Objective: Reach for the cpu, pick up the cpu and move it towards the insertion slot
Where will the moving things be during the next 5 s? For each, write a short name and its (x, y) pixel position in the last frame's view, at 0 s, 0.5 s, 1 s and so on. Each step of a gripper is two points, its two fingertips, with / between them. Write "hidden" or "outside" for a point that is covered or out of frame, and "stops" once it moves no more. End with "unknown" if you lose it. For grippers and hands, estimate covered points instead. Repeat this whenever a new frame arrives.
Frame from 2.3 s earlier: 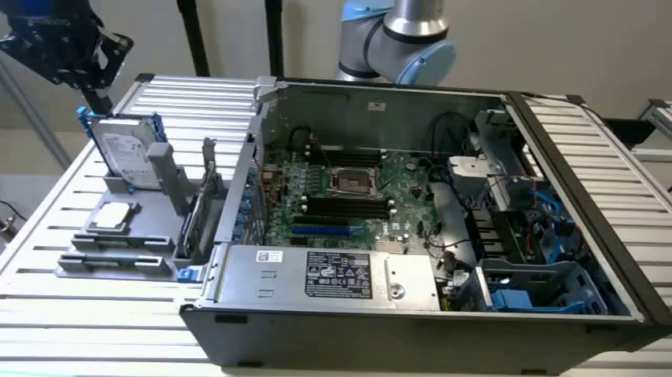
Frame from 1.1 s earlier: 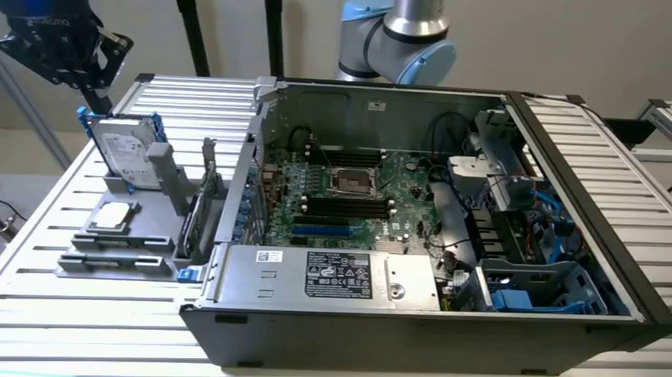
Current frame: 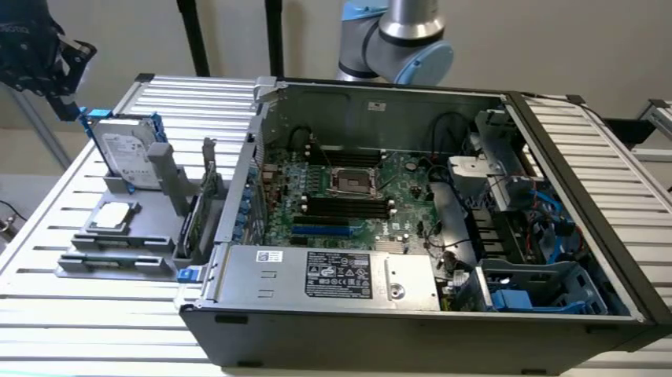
gripper: (73, 118)/(72, 118) (58, 121)/(57, 121) (56, 121)/(55, 121) (56, 121)/(55, 121) (56, 121)/(55, 121) (64, 121)/(47, 121) (71, 121)/(38, 120) (78, 120)/(30, 118) (82, 124)/(32, 123) (86, 130)/(37, 129) (90, 136)/(41, 135)

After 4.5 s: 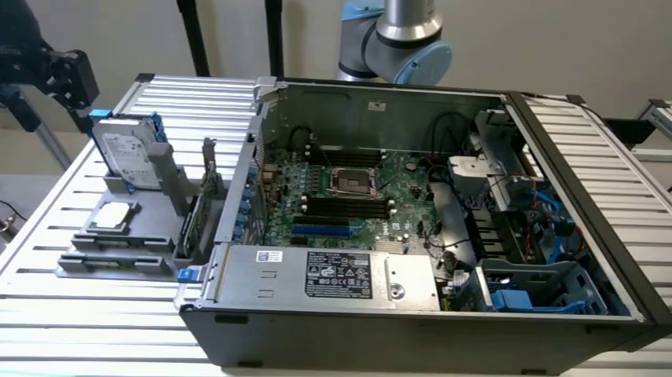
gripper: (86, 130)/(37, 129) (90, 136)/(41, 135) (94, 141)/(46, 140) (97, 147)/(50, 146) (101, 152)/(54, 151) (104, 157)/(58, 156) (107, 162)/(61, 162) (109, 167)/(65, 167) (112, 172)/(68, 171) (114, 177)/(71, 176) (117, 181)/(74, 180)

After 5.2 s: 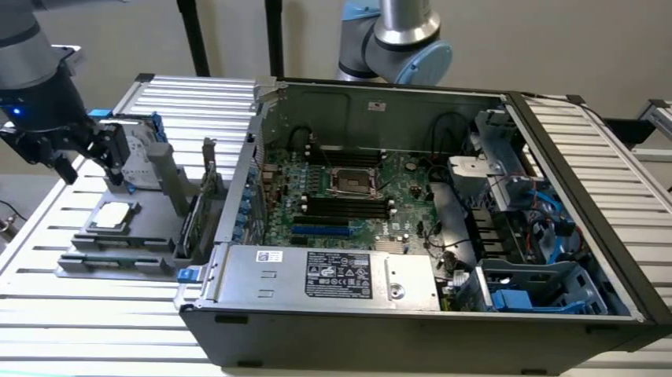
gripper: (118, 183)/(75, 182) (119, 187)/(78, 186) (121, 191)/(80, 190) (122, 196)/(82, 194) (124, 201)/(84, 199) (124, 208)/(85, 206) (126, 211)/(87, 210) (127, 213)/(89, 212) stops

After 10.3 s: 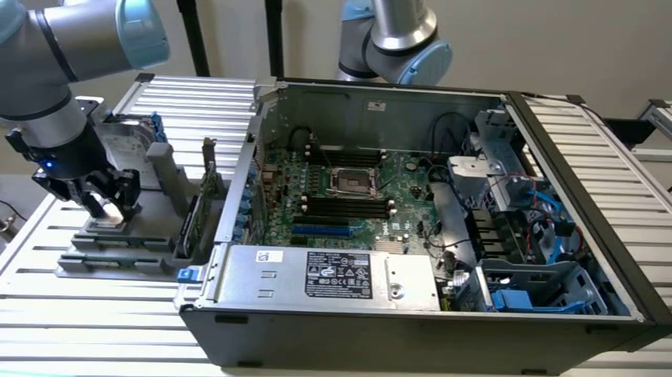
silver square CPU: (110, 216) (108, 211) (106, 207) (104, 202) (101, 198) (99, 189) (96, 179) (93, 169) (94, 158) (106, 148) (119, 141)
gripper: (128, 216)/(100, 215) (128, 216)/(100, 215) (127, 215)/(99, 214) (125, 211)/(96, 210) (120, 202)/(90, 201) (116, 193)/(86, 191) (112, 183)/(80, 181) (109, 173)/(77, 171) (116, 161)/(83, 159) (127, 150)/(93, 148) (142, 143)/(107, 141)

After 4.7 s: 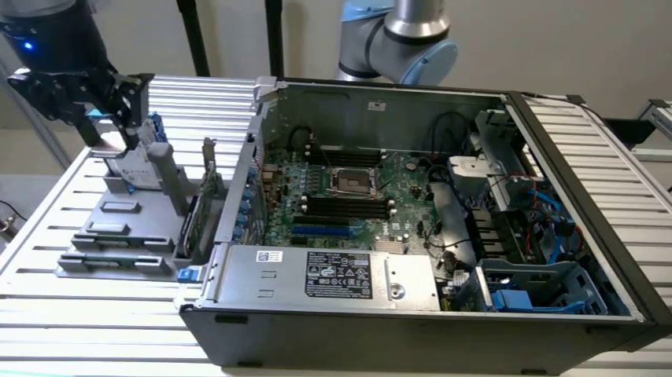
silver square CPU: (110, 145) (125, 139) (137, 134) (157, 130) (175, 126) (193, 123) (211, 123) (229, 122) (248, 121) (267, 121) (285, 120)
gripper: (133, 146)/(98, 144) (148, 141)/(113, 139) (164, 136)/(129, 133) (180, 131)/(145, 128) (197, 127)/(161, 124) (215, 124)/(179, 121) (233, 123)/(197, 120) (250, 123)/(215, 120) (268, 123)/(233, 121) (286, 124)/(251, 121) (304, 123)/(269, 121)

